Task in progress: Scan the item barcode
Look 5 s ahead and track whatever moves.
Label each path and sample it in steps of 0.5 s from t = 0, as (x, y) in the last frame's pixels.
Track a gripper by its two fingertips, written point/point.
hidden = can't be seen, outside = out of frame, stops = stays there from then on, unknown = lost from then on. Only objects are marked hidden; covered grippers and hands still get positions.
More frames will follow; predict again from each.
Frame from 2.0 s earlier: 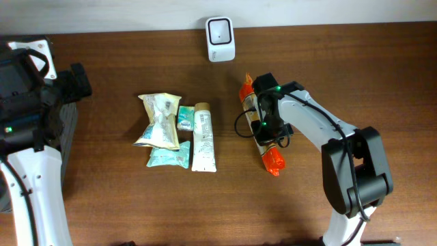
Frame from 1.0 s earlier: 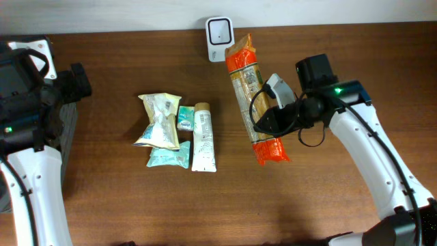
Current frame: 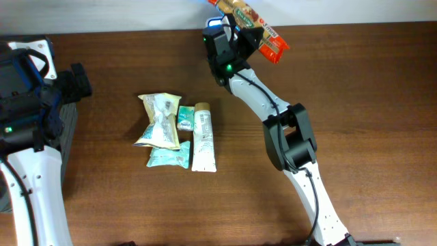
orange spaghetti packet: (247, 20) (246, 24) (244, 28) (283, 59) (322, 91) (354, 116) stops
white tube with gold cap: (203, 138) (203, 138) (203, 138) (203, 138) (203, 138) (203, 138) (204, 138) (208, 138) (228, 137) (248, 135) (254, 135)
robot's right gripper: (258, 30)/(259, 29) (261, 36)/(262, 35) (259, 38)/(260, 37) (277, 54)/(279, 53) (344, 119)/(346, 120) (311, 95)/(329, 104) (216, 129)/(225, 130) (208, 136)/(208, 136) (234, 134)/(234, 134) (252, 128)/(271, 130) (246, 144)/(250, 145)

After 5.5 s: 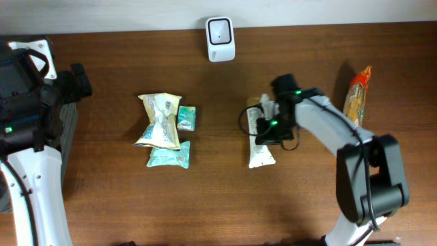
white tube with gold cap: (259, 134) (256, 137) (251, 127) (247, 117) (254, 97) (251, 59) (229, 33) (231, 35) (233, 37) (275, 70) (319, 105)
robot's right gripper: (256, 141)/(257, 141) (253, 146)/(253, 146) (235, 157)/(255, 146) (238, 151)/(238, 151) (251, 109)/(251, 109) (257, 74)/(257, 74) (234, 29)/(234, 29) (240, 43)/(241, 43) (241, 43)/(241, 43) (256, 63)/(256, 63) (323, 119)/(326, 119)

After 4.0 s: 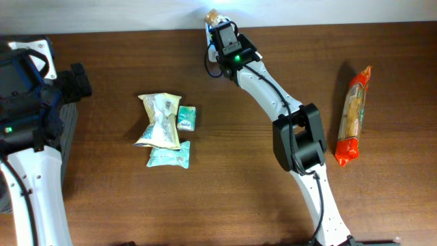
white tube with gold cap: (233, 37) (278, 72) (322, 108) (326, 115) (319, 114) stops
teal wipes pouch: (169, 156) (169, 156) (169, 156) (169, 156) (169, 156) (168, 159) (158, 165) (153, 168) (153, 169) (172, 164) (191, 160)
robot's right gripper: (240, 44)/(240, 44) (265, 65)/(265, 65) (324, 119)/(329, 120) (287, 89)/(306, 93) (193, 137)/(205, 137) (175, 150)/(184, 150) (175, 159)/(190, 156) (155, 177)/(171, 164) (155, 166)/(170, 156) (175, 169)/(175, 169) (238, 122)/(247, 117)

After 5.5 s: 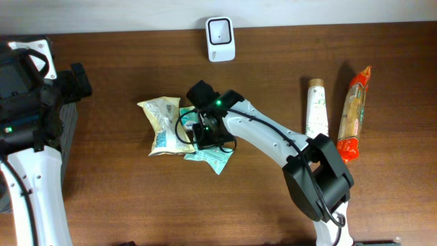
teal wipes pouch: (210, 156) (209, 163) (209, 171) (214, 168) (247, 137) (246, 138) (246, 137) (247, 137) (246, 136) (247, 131) (247, 132)
robot's right gripper: (204, 144)/(204, 144) (218, 145)/(220, 145) (210, 168)/(210, 168) (212, 161)/(217, 161) (240, 124)/(246, 121) (241, 141)/(249, 137) (260, 111)/(276, 106) (250, 127)/(261, 121) (254, 125)/(254, 125) (255, 122)/(267, 123) (251, 127)/(262, 128)

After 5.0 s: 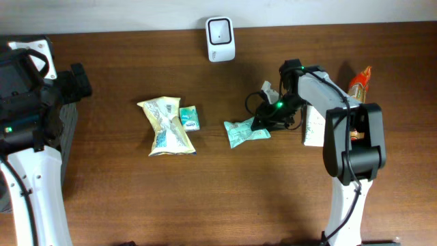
teal wipes pouch: (247, 132) (249, 117) (251, 103) (252, 87) (239, 25) (237, 9) (226, 17) (225, 20) (233, 25) (272, 63) (314, 110)
robot's right gripper: (251, 127)/(262, 128) (251, 125)/(251, 125) (264, 86)/(264, 86) (266, 88)/(266, 88) (246, 19)/(246, 19) (231, 6)/(232, 5) (226, 11)/(226, 11) (225, 12)/(226, 12) (233, 5)/(233, 5) (298, 69)/(298, 69) (332, 112)/(334, 112)

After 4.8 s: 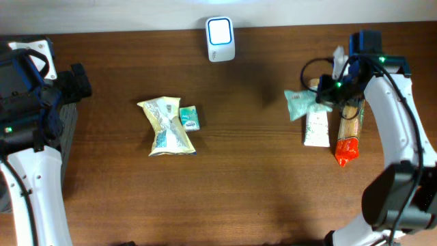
teal wipes pouch: (307, 104) (325, 119) (328, 122) stops
small teal tissue pack: (189, 118) (189, 118) (189, 118) (189, 118) (204, 122) (223, 127) (224, 122) hidden hidden hidden (237, 127)
robot's right gripper: (319, 100)/(319, 100) (332, 99)/(351, 107) (218, 90)/(241, 87) (192, 121)/(200, 120) (192, 124)/(194, 124) (231, 130)/(231, 130) (228, 125)/(229, 125) (266, 112)/(266, 112) (258, 119)/(259, 118) (227, 140)/(238, 131) (228, 110)/(242, 103)

